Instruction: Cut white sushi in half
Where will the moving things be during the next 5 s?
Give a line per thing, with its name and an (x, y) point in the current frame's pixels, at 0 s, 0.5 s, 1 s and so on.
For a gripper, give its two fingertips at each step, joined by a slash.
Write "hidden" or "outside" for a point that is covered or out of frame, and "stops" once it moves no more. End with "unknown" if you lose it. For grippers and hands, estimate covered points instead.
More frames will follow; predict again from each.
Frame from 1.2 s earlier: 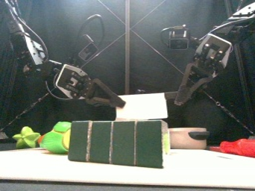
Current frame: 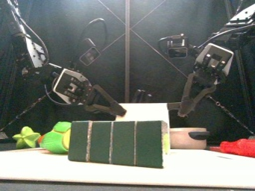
white toy cleaver with dark handle: (146, 115) (146, 115) (146, 116) (146, 116) (146, 116) (146, 109) (147, 110) (148, 122) (149, 134) (150, 135) (151, 135)
robot's left gripper: (125, 108)/(124, 108) (125, 113)/(124, 113) (124, 114)/(124, 113) (124, 113)/(123, 113) (123, 117)/(123, 116) (125, 103)/(124, 102) (124, 109)/(123, 109) (124, 113)/(123, 113) (125, 135)/(124, 136) (125, 143)/(124, 143) (125, 140)/(124, 140)
robot's right gripper: (183, 109)/(182, 111) (183, 110)/(182, 112) (183, 110)/(182, 112) (183, 110)/(182, 112) (183, 111)/(182, 113) (181, 100)/(180, 103) (187, 105)/(186, 108) (188, 110)/(186, 112) (191, 129)/(189, 129) (192, 130)/(190, 131) (197, 128)/(194, 129)

